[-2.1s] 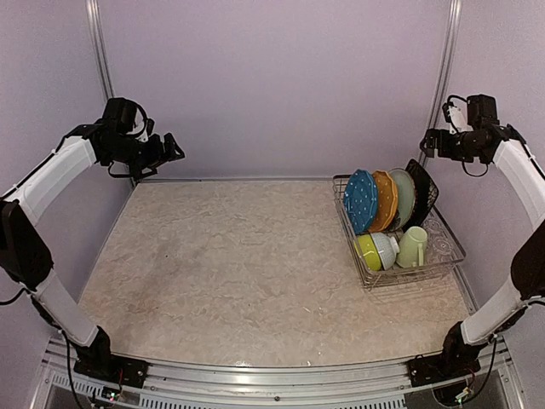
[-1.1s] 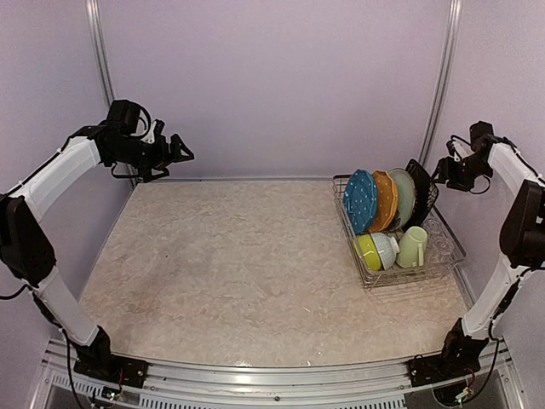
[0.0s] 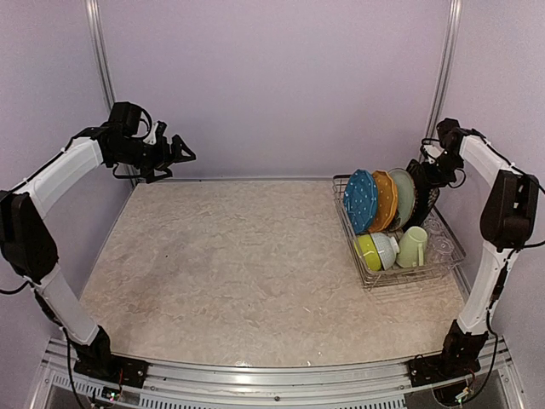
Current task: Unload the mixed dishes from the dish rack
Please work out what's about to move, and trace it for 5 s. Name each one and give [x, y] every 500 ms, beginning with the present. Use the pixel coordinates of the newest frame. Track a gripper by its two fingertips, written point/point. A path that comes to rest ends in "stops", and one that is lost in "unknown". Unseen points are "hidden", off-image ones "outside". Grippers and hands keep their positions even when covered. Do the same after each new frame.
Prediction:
black square floral plate: [421, 195] [422, 192] [425, 175] [436, 155] [423, 130] [365, 132] [308, 175] [284, 192] [278, 200] [277, 206] [253, 198]
robot's left gripper: [172, 173]/[194, 157] [172, 170]/[194, 153] [173, 170]/[194, 153] [173, 170]/[194, 153] [166, 156]/[188, 140] [180, 149]/[200, 140] [226, 165]/[241, 169] [238, 184]/[246, 186] [241, 191]/[244, 192] [242, 196]/[243, 196] [221, 201]/[222, 200]
robot's right gripper: [424, 187]/[427, 187] [424, 185]/[426, 185] [434, 162]/[436, 162] [449, 148]/[451, 148] [447, 111]/[450, 112] [381, 115]/[383, 116] [323, 160]/[324, 160] [297, 172]/[298, 171] [293, 181]/[294, 180] [291, 187]/[294, 187] [299, 156]/[319, 154]

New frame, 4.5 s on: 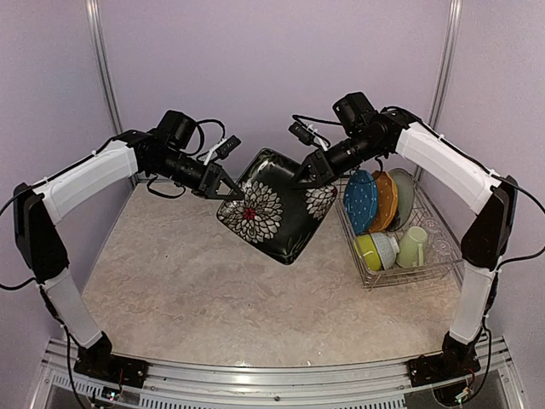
black square floral plate: [277, 206] [251, 198] [240, 208] [242, 213] [255, 227] [265, 239] stops
robot's left gripper: [242, 197]/[243, 197] [220, 201]/[220, 200] [212, 213]/[213, 212] [216, 218]/[217, 217] [228, 232]/[229, 231] [240, 247]/[243, 245] [229, 255]/[239, 246] [207, 204]/[228, 186] [172, 169]/[190, 147] [164, 158]/[184, 139] [163, 160]/[184, 145]
robot's right gripper: [290, 186]/[294, 185] [303, 151]/[324, 149] [321, 142]/[345, 141] [329, 143]/[353, 143] [329, 149]/[354, 150] [330, 153]/[355, 153] [333, 157]/[358, 156] [364, 140]/[394, 140] [410, 155]/[437, 162] [407, 181]/[429, 187] [403, 193]/[414, 195]

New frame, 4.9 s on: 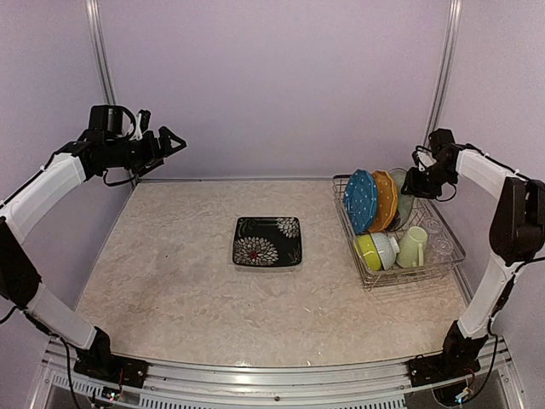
pale green flower plate: [399, 199] [399, 199] [400, 199] [414, 173] [426, 154] [379, 154] [332, 154] [294, 167] [283, 176] [277, 180] [277, 183]
robot's left gripper: [163, 160]/[184, 144] [164, 160]/[186, 144] [167, 164]/[189, 149] [169, 162]/[191, 147] [173, 160]/[194, 145] [192, 149]/[211, 136] [192, 147]/[208, 131] [203, 157]/[215, 141] [214, 169]/[224, 157] [231, 179]/[239, 171] [243, 175]/[246, 174]
robot's right gripper: [403, 192]/[415, 195] [407, 195]/[411, 196] [410, 195]/[413, 195] [427, 170]/[430, 170] [447, 141]/[450, 141] [415, 120]/[418, 121] [351, 148]/[354, 148] [314, 165]/[316, 165] [306, 169]/[308, 169] [301, 174]/[303, 174] [298, 182]/[299, 183]

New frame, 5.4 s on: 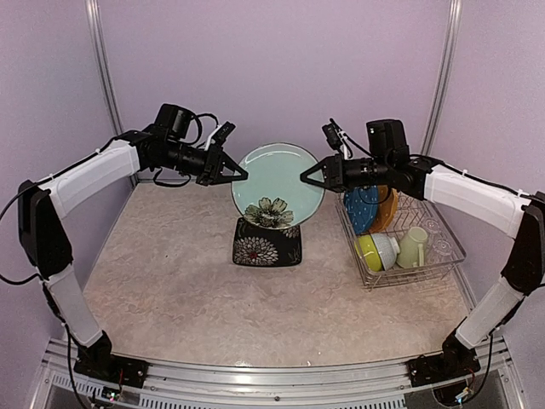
black square floral plate: [267, 241] [267, 241] [267, 241] [267, 241] [267, 241] [267, 241] [256, 242] stops
pale green flower plate: [278, 186] [260, 182] [253, 206] [262, 231] [264, 235] [266, 236] [256, 238] stops
robot's left gripper: [245, 176]/[245, 176] [229, 178]/[230, 177] [224, 207]/[224, 206] [236, 233]/[237, 232] [238, 231]/[242, 228] [237, 238]/[247, 233] [226, 236]/[253, 230] [219, 231]/[248, 230] [201, 203]/[232, 199] [196, 188]/[225, 180] [196, 187]/[224, 179]
robot's right gripper: [303, 177]/[306, 179] [309, 161]/[325, 169] [325, 144]/[347, 149] [377, 139]/[405, 145] [381, 145]/[410, 150] [383, 147]/[413, 152] [390, 151]/[421, 155] [392, 153]/[424, 158] [397, 173]/[425, 175] [388, 185]/[411, 187] [381, 196]/[395, 198]

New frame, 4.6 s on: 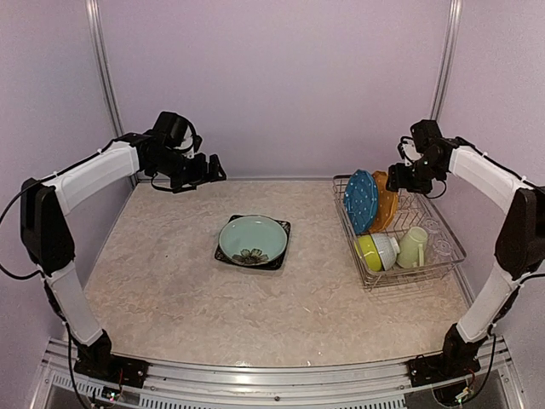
orange polka-dot plate: [381, 201] [381, 201] [381, 201] [386, 192] [403, 170] [401, 135] [357, 142] [320, 161] [297, 172] [284, 183] [264, 195]
robot's left gripper: [196, 186]/[225, 178] [195, 187]/[224, 179] [195, 187]/[224, 179] [195, 187]/[224, 179] [196, 185]/[224, 177] [212, 168]/[236, 159] [236, 149]/[256, 143] [249, 160]/[264, 154] [258, 171]/[266, 168] [258, 182]/[260, 181] [229, 202]/[231, 200]
robot's right gripper: [387, 187]/[408, 189] [380, 199]/[393, 200] [385, 198]/[391, 198] [392, 188]/[397, 189] [412, 165]/[417, 165] [418, 127]/[424, 128] [371, 139]/[375, 141] [330, 161]/[334, 162] [314, 168]/[317, 170] [311, 176]/[314, 179] [307, 168]/[325, 175]

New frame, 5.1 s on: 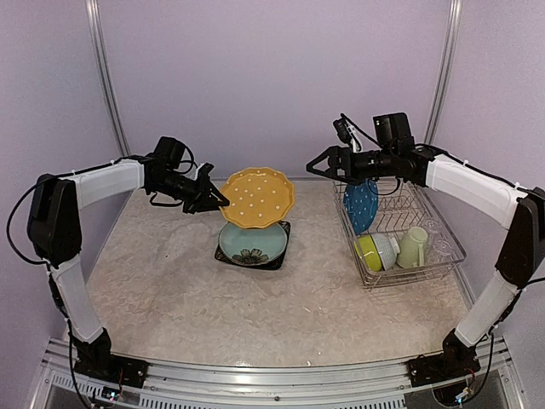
orange polka-dot plate: [256, 198] [249, 209] [250, 227] [253, 234] [253, 236] [254, 238] stops
robot's left gripper: [225, 205]/[227, 203] [218, 213]/[221, 211] [220, 232]/[223, 230] [224, 237]/[226, 235] [219, 235]/[232, 230] [208, 233]/[231, 228] [202, 246]/[228, 234] [218, 258]/[244, 248] [224, 260]/[251, 252] [217, 237]/[244, 229] [176, 179]/[203, 164]
robot's right gripper: [308, 168]/[326, 174] [311, 168]/[330, 173] [314, 165]/[333, 170] [314, 165]/[334, 170] [315, 164]/[334, 169] [317, 162]/[337, 167] [322, 161]/[344, 166] [324, 161]/[346, 165] [325, 164]/[347, 167] [345, 154]/[371, 157] [366, 151]/[395, 157]

